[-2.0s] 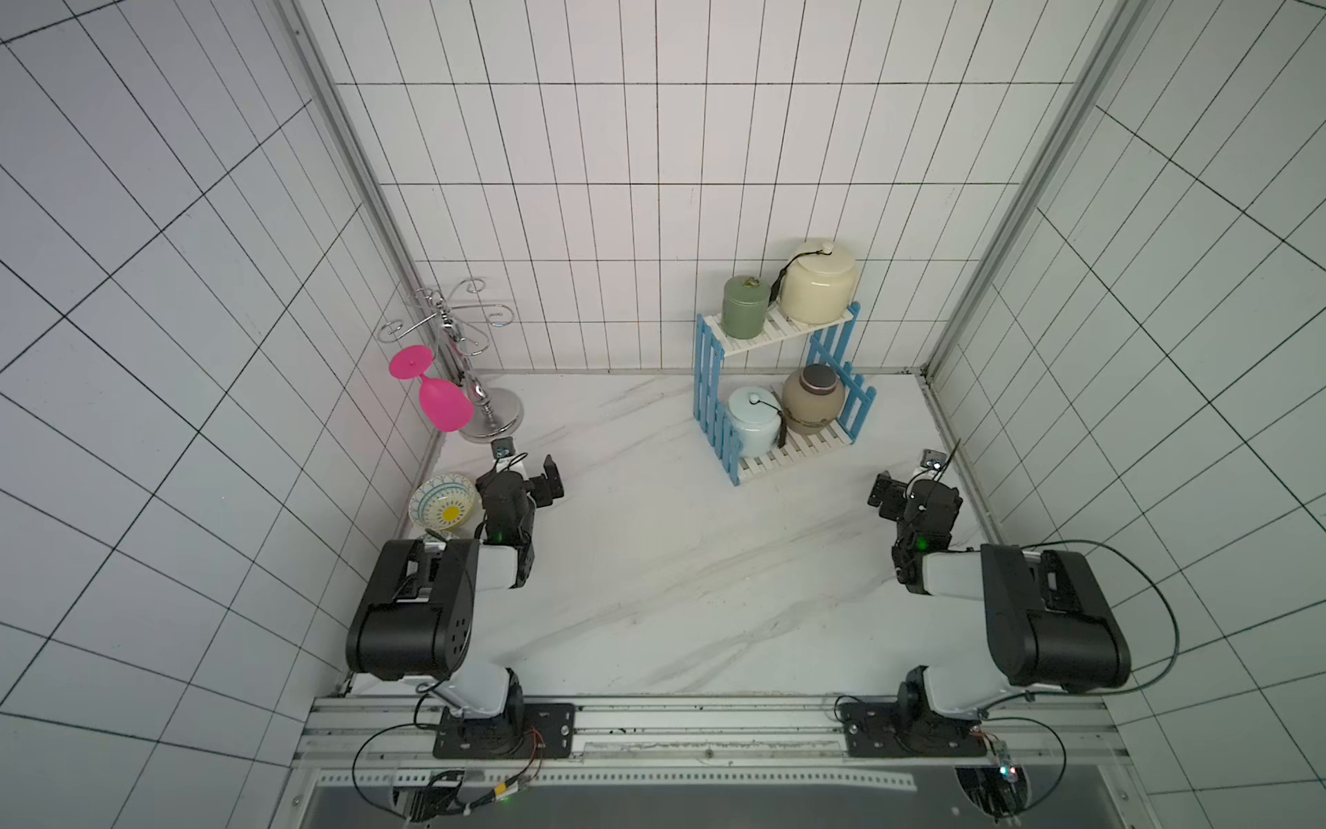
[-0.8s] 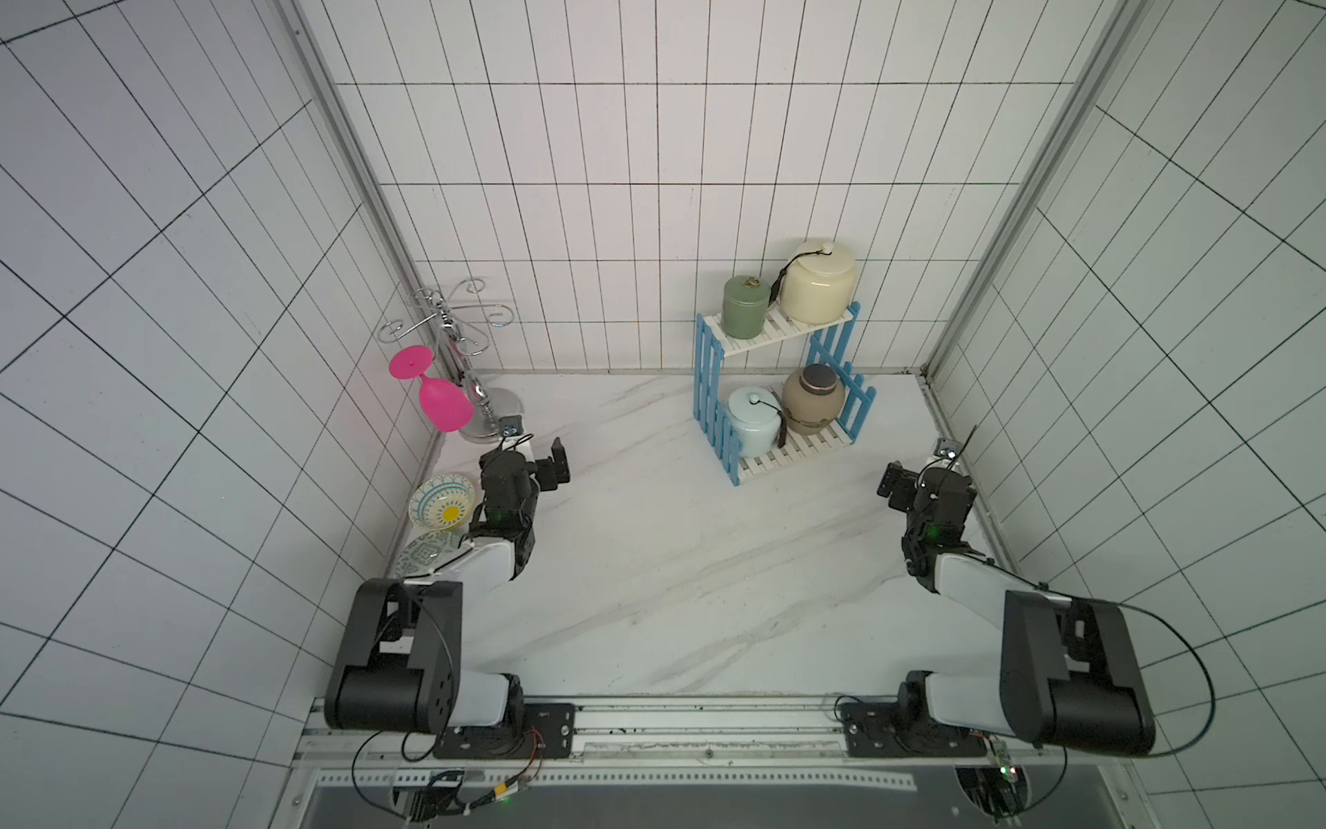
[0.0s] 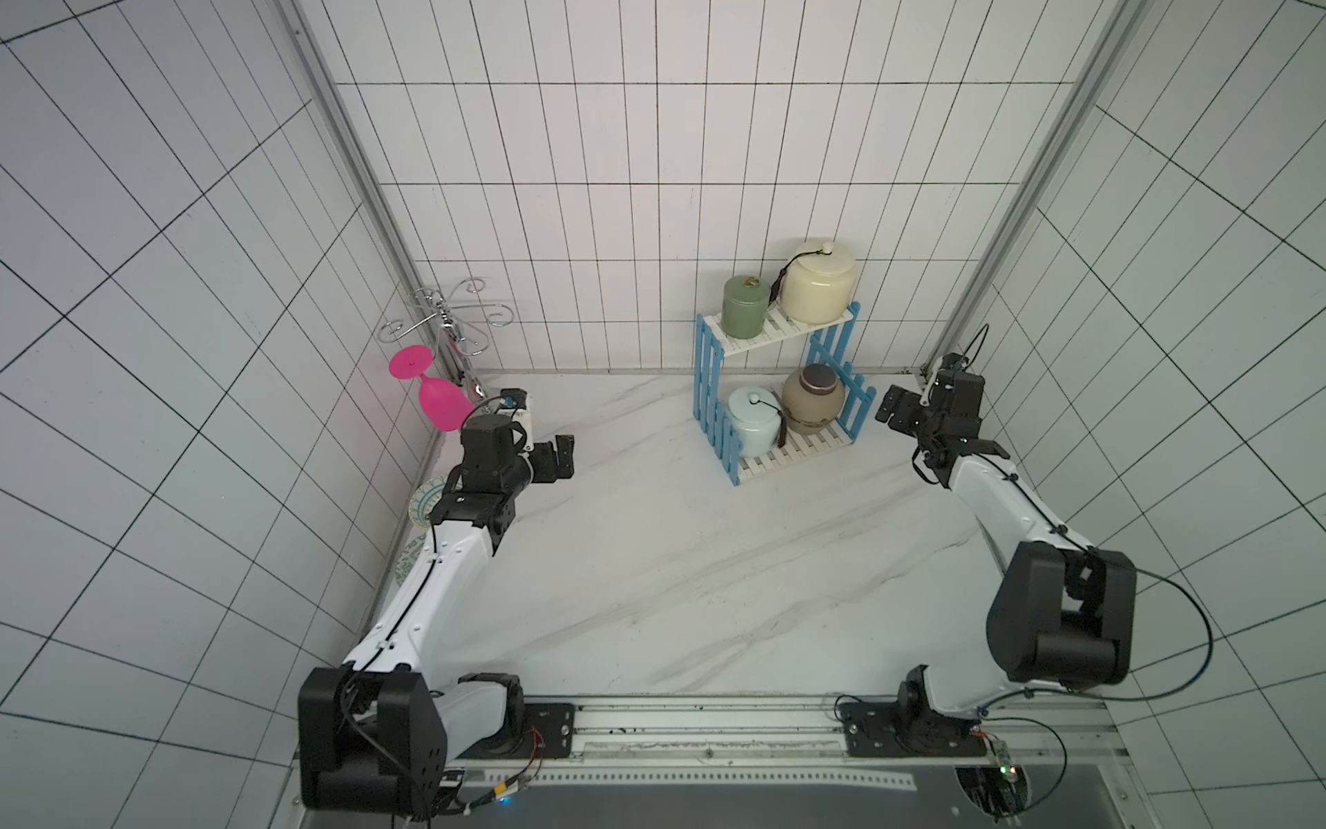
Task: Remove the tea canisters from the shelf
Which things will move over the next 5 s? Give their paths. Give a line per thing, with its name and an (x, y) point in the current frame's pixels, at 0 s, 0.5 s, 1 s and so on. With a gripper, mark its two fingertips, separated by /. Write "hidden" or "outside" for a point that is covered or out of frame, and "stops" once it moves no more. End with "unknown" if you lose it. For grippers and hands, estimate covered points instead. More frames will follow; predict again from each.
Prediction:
blue and white shelf: (781, 392) (781, 392) (781, 392) (781, 392) (767, 386) (746, 380) (719, 378) stops
large cream tea canister: (818, 284) (818, 284) (818, 284) (818, 284) (806, 282) (785, 280) (758, 285) stops
small green tea canister: (744, 307) (744, 307) (744, 307) (744, 307) (729, 299) (707, 293) (677, 292) stops
pale blue tea canister: (754, 421) (754, 421) (754, 421) (754, 421) (737, 414) (712, 411) (680, 409) stops
round brown tea canister: (812, 398) (812, 398) (812, 398) (812, 398) (800, 396) (779, 398) (748, 401) stops
robot's left gripper: (520, 442)/(572, 440) (526, 449)/(576, 450) (526, 450)/(576, 451) (525, 450)/(576, 450) (524, 448)/(574, 450) (524, 448)/(574, 450) (524, 447)/(574, 450) (525, 446)/(576, 449) (543, 451)/(591, 461) (567, 450)/(613, 469) (560, 459)/(609, 482)
robot's right gripper: (888, 396)/(935, 413) (858, 382)/(897, 387) (855, 385)/(880, 386) (857, 390)/(866, 391) (843, 392)/(848, 391) (818, 399)/(824, 397) (784, 407)/(789, 406) (778, 411)/(784, 411) (771, 410)/(795, 408) (791, 362)/(830, 358) (804, 300)/(857, 295)

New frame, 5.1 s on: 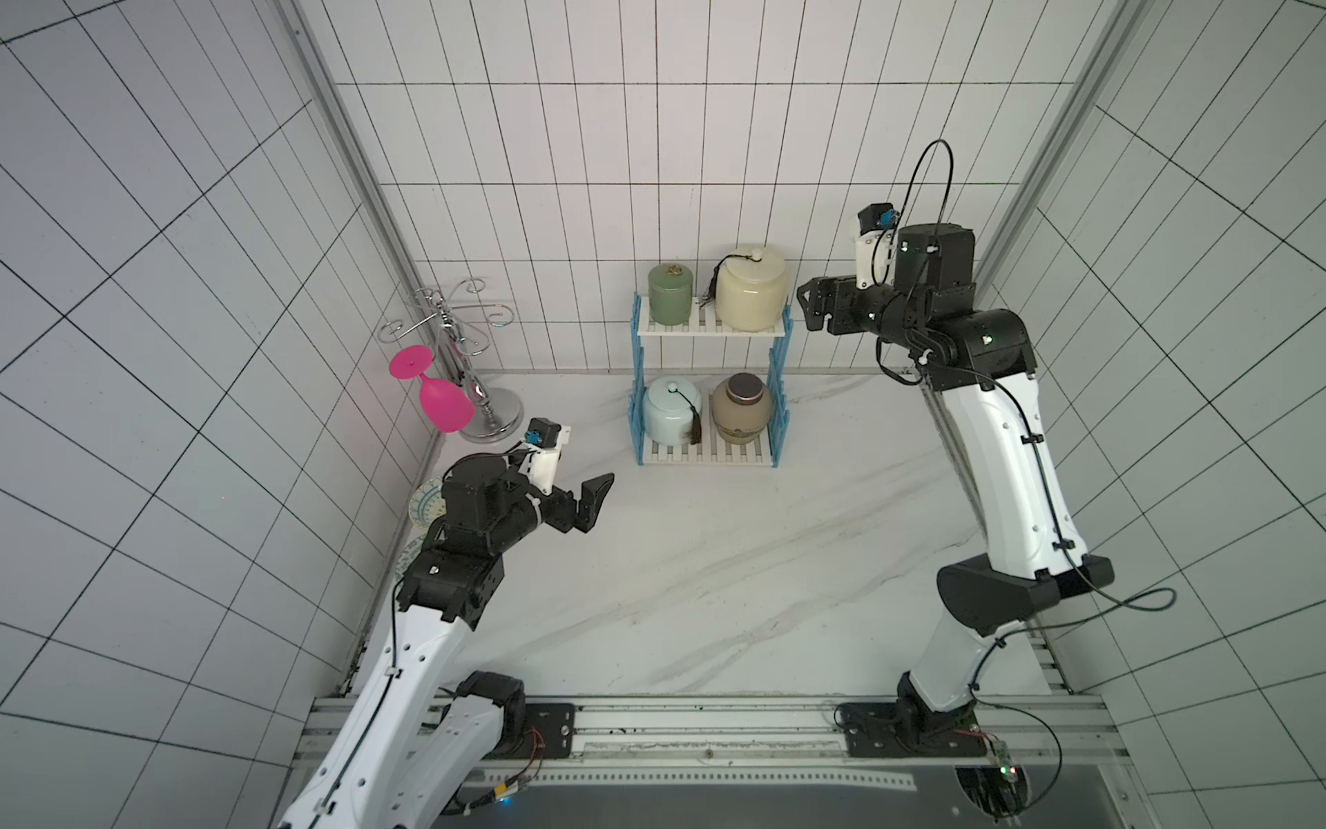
blue and white shelf: (711, 377) (711, 377) (711, 377) (711, 377) (711, 377) (711, 377) (713, 381) (717, 406) stops
large cream tea canister: (750, 288) (750, 288) (750, 288) (750, 288) (750, 288) (750, 288) (752, 292) (760, 319) stops
small green tea canister: (669, 294) (669, 294) (669, 294) (669, 294) (669, 294) (669, 294) (671, 296) (675, 319) stops
pale blue tea canister: (671, 410) (671, 410) (671, 410) (671, 410) (671, 410) (671, 410) (673, 414) (675, 439) stops
round brown tea canister: (740, 406) (740, 406) (740, 406) (740, 406) (740, 406) (740, 406) (742, 410) (748, 435) stops
robot's left gripper: (561, 453)/(610, 476) (557, 427)/(607, 452) (574, 407)/(623, 415) (611, 406)/(653, 406) (622, 408)/(647, 408) (633, 412)/(638, 412) (637, 417)/(641, 417) (634, 443)/(638, 443) (630, 448)/(647, 449) (602, 425)/(647, 434) (582, 413)/(630, 423)
robot's right gripper: (801, 292)/(855, 286) (773, 264)/(823, 259) (773, 291)/(821, 287) (789, 379)/(832, 377) (781, 413)/(812, 413) (780, 424)/(791, 424) (782, 426)/(788, 425) (790, 456)/(796, 456) (788, 458)/(802, 457) (801, 412)/(834, 410) (802, 310)/(848, 306)

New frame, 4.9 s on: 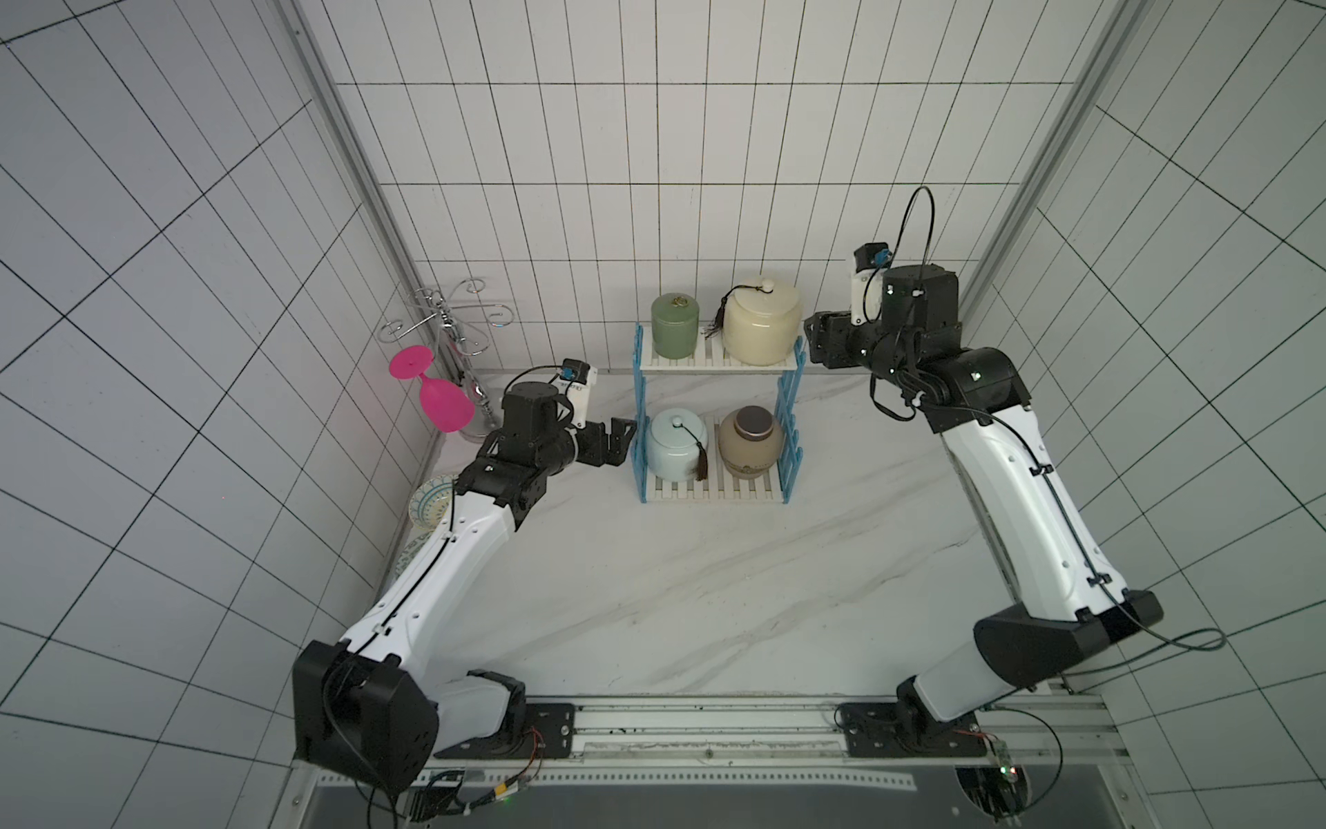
large cream tea canister: (760, 323) (760, 323) (760, 323) (760, 323) (760, 323) (762, 323) (767, 334) (793, 371) (849, 425) (870, 481) (894, 524)
robot's right gripper: (807, 324)/(852, 320) (773, 273)/(817, 268) (755, 281)/(786, 277) (757, 279)/(778, 276) (760, 278)/(769, 276) (760, 276)/(769, 275) (769, 282)/(778, 281) (795, 320)/(805, 319) (856, 378)/(867, 377) (881, 440)/(892, 441) (911, 486)/(921, 490)

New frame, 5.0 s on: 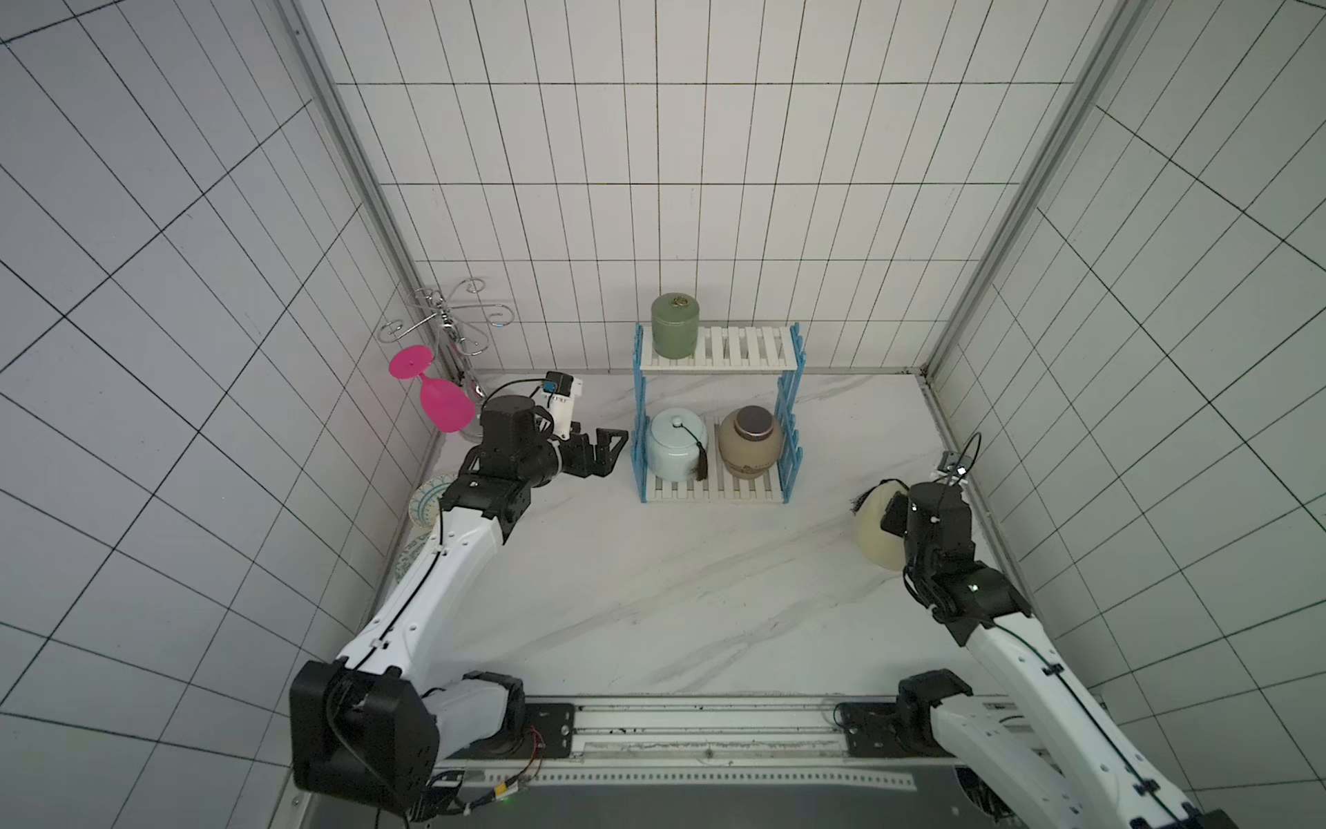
large cream tea canister: (895, 526) (924, 558) (922, 570) stops
robot's left gripper: (581, 426)/(626, 435) (581, 426)/(625, 435) (580, 425)/(625, 434) (579, 425)/(623, 434) (576, 422)/(621, 431) (580, 389)/(626, 403) (620, 345)/(664, 362) (644, 317)/(686, 331) (655, 312)/(695, 326) (667, 311)/(703, 328) (669, 310)/(703, 326)
robot's right gripper: (914, 489)/(924, 492) (952, 521)/(962, 527) (953, 537)/(962, 544) (950, 533)/(968, 549) (947, 492)/(979, 518) (892, 456)/(948, 471) (879, 472)/(940, 481) stops

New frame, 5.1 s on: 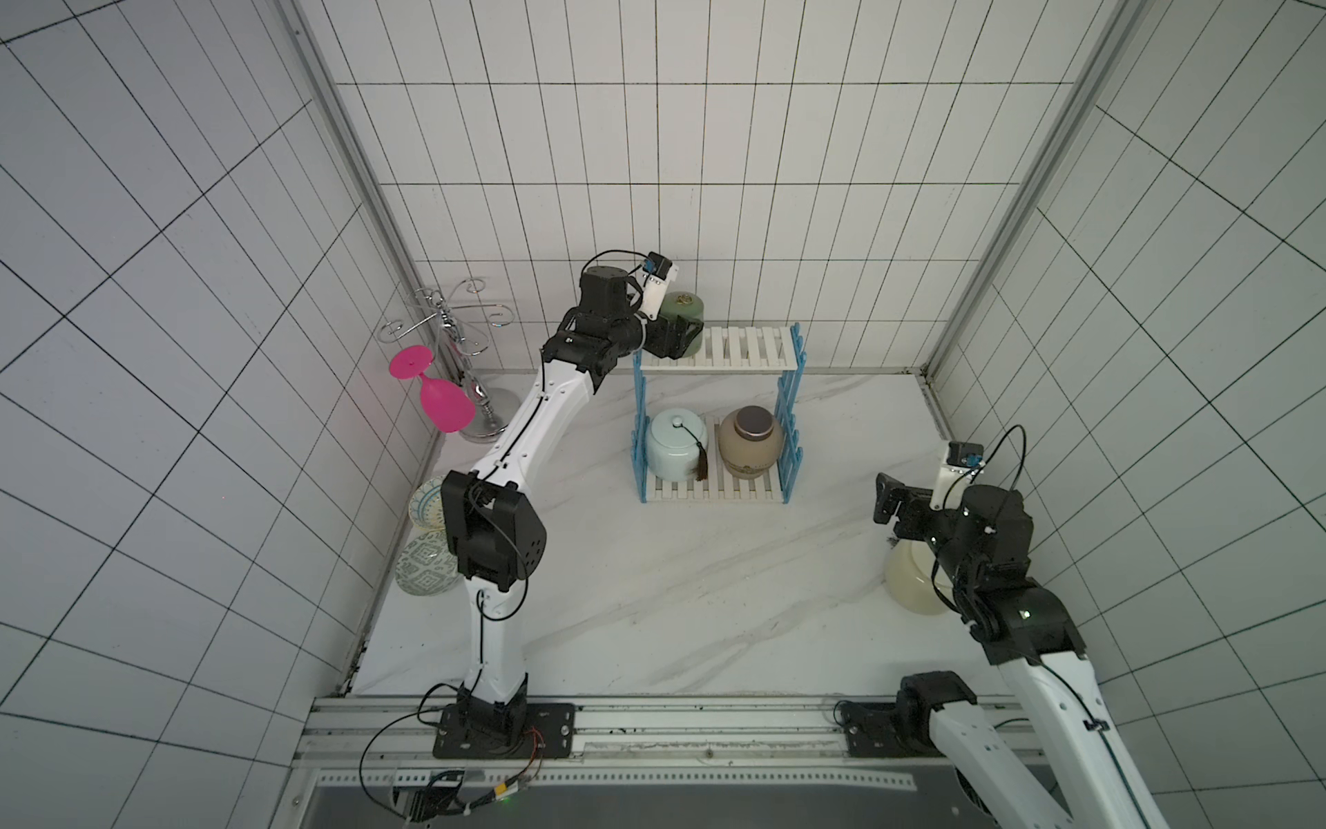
small green tea canister: (680, 323) (705, 351) (752, 408) (778, 461) (803, 509) (817, 546) (819, 557) (823, 569) stops
robot's left gripper: (670, 310)/(704, 326) (696, 334)/(727, 358) (745, 387)/(767, 420) (791, 485)/(796, 527) (815, 505)/(820, 546) (820, 526)/(828, 568) (821, 539)/(828, 582) (826, 548)/(832, 591) (832, 554)/(838, 602) (839, 542)/(845, 597) (838, 534)/(846, 590)
robot's right gripper: (879, 477)/(940, 485) (879, 477)/(940, 485) (879, 477)/(940, 485) (887, 476)/(949, 484) (899, 475)/(965, 486) stops

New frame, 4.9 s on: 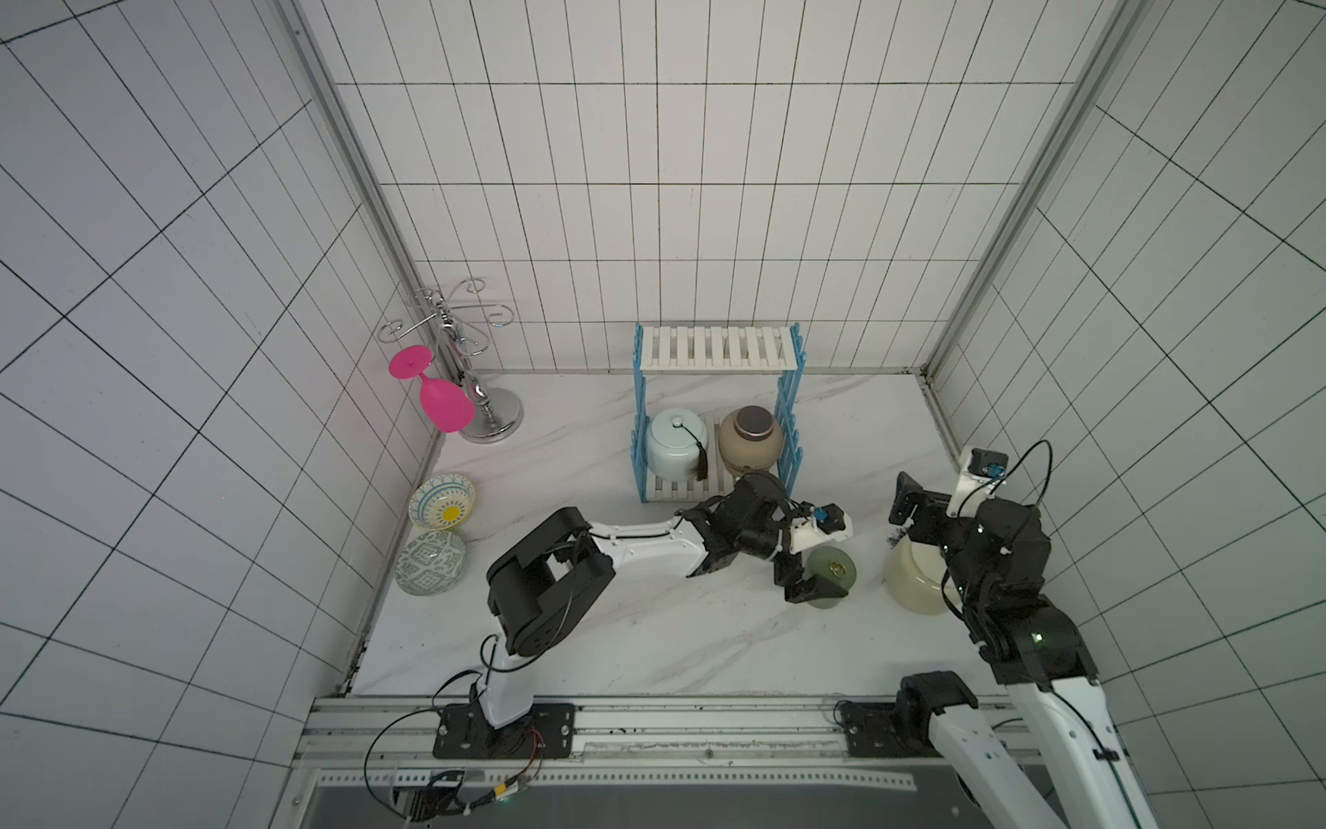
robot's left gripper: (840, 538)/(846, 594) (797, 478)/(820, 527) (712, 438)/(747, 475) (635, 449)/(675, 473) (591, 435)/(634, 451) (577, 431)/(621, 444) stops
robot's right gripper: (900, 476)/(966, 487) (884, 481)/(947, 489) (858, 459)/(915, 462) (788, 447)/(838, 441) (745, 427)/(794, 418) (733, 423)/(780, 415) (727, 408)/(774, 404) (728, 408)/(775, 407) (729, 414)/(778, 414) (730, 425)/(776, 426) (734, 424)/(776, 425)

